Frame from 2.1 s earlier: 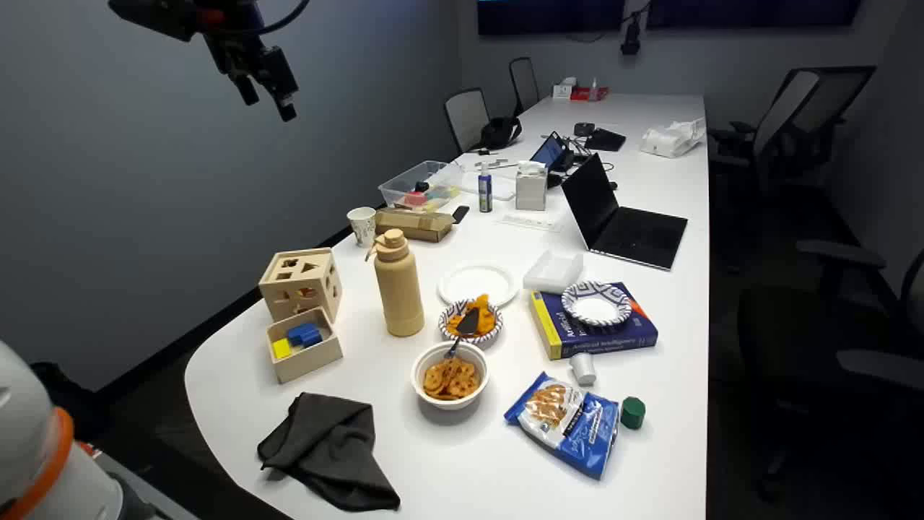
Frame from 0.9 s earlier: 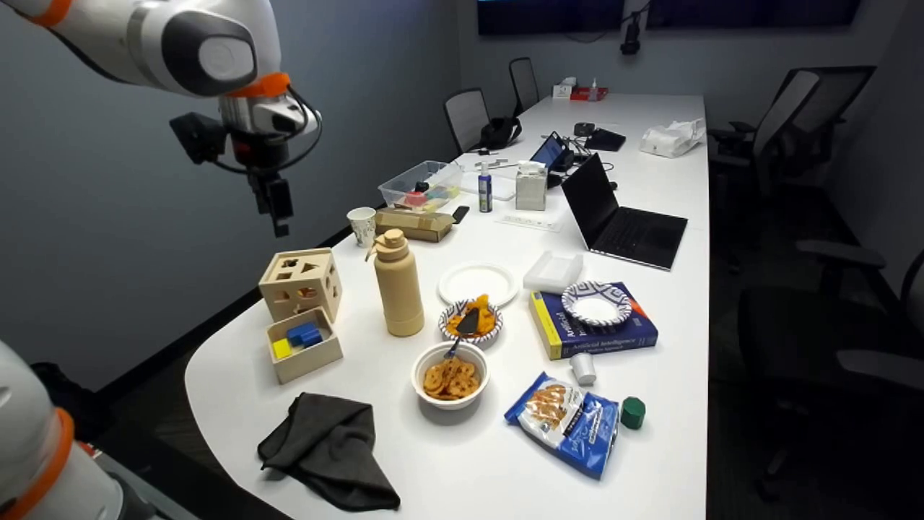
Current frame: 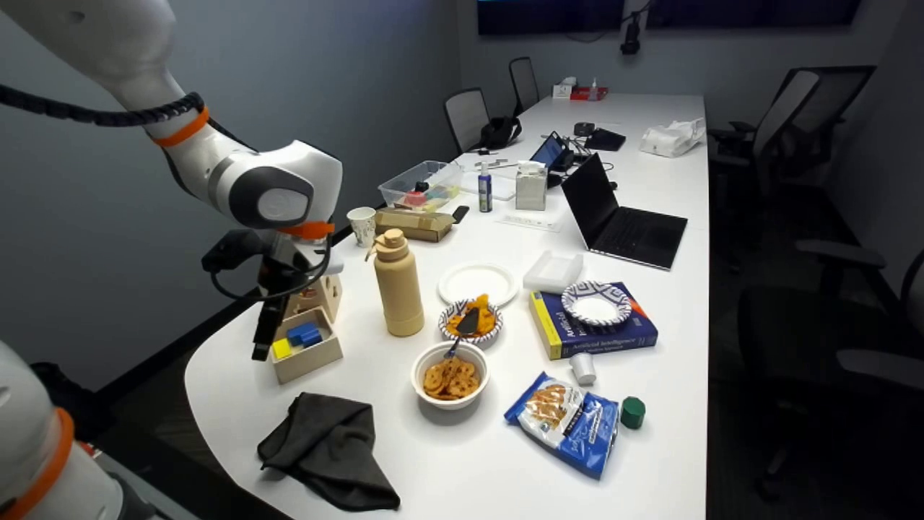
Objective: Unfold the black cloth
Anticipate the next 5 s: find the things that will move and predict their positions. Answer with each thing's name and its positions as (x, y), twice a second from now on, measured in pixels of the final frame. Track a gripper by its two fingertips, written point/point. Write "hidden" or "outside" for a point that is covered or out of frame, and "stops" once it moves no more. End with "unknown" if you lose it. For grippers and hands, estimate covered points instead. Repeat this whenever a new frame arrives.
gripper: (261, 358)/(270, 332) (277, 397)/(278, 364) (282, 425)/(277, 387) (285, 432)/(277, 395) (280, 453)/(269, 417) (287, 458)/(274, 424) (296, 461)/(284, 437) (290, 457)/(287, 453) (282, 454)/(282, 453) (297, 428)/(297, 427) (317, 408)/(317, 408)

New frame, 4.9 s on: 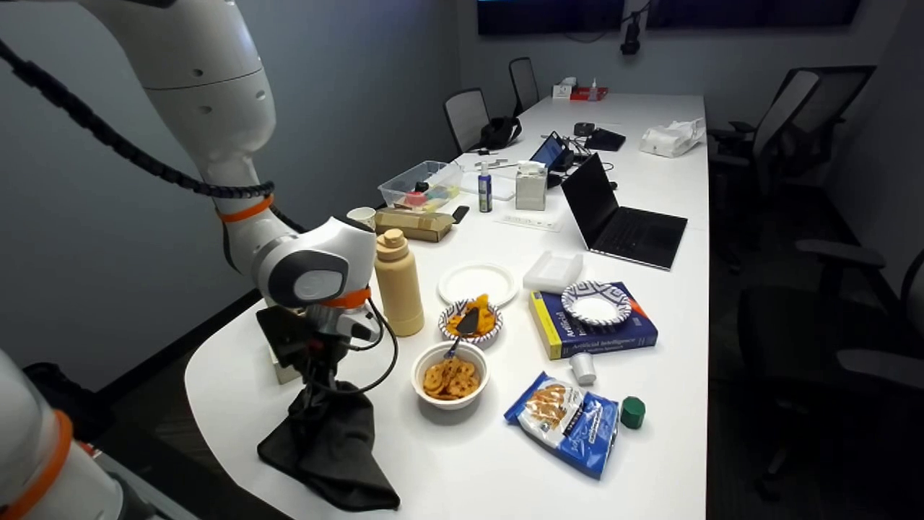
gripper: (312, 412)/(311, 412) (329, 395)/(328, 394) (340, 376)/(339, 375) (351, 374)/(343, 363) (357, 375)/(339, 351) (311, 414)/(302, 382) (298, 430)/(295, 391) (304, 435)/(302, 396) (309, 437)/(307, 404) (304, 430)/(303, 420) (291, 428)/(291, 427)

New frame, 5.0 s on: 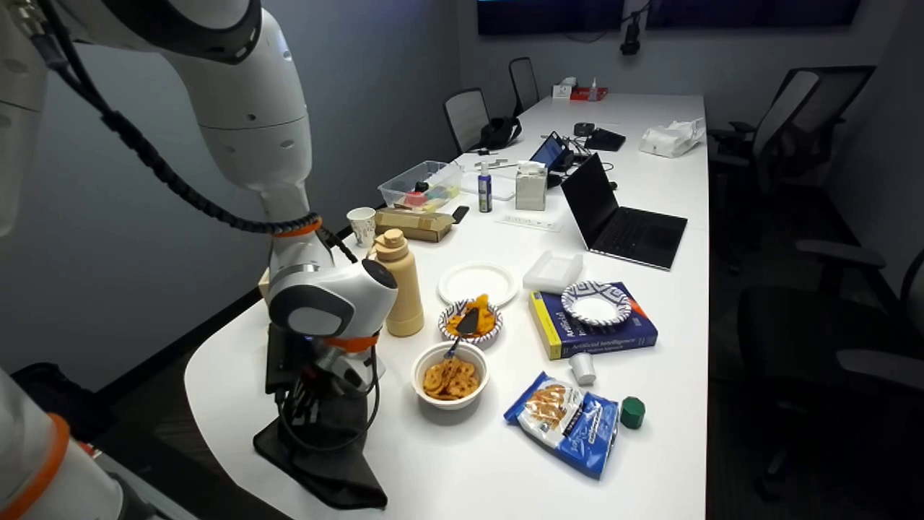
black cloth: (323, 439) (321, 435) (321, 434) (321, 432) (325, 435) (331, 438) (335, 439) (337, 438) (339, 436) (341, 435) (348, 433)
gripper: (291, 428)/(291, 427) (282, 417)/(282, 416) (314, 396)/(315, 395) (336, 400)/(336, 398) (360, 399)/(361, 398) (379, 393)/(379, 392) (391, 384)/(392, 383) (395, 390)/(396, 389) (401, 389)/(402, 388) (407, 378)/(407, 377) (419, 376)/(419, 375)

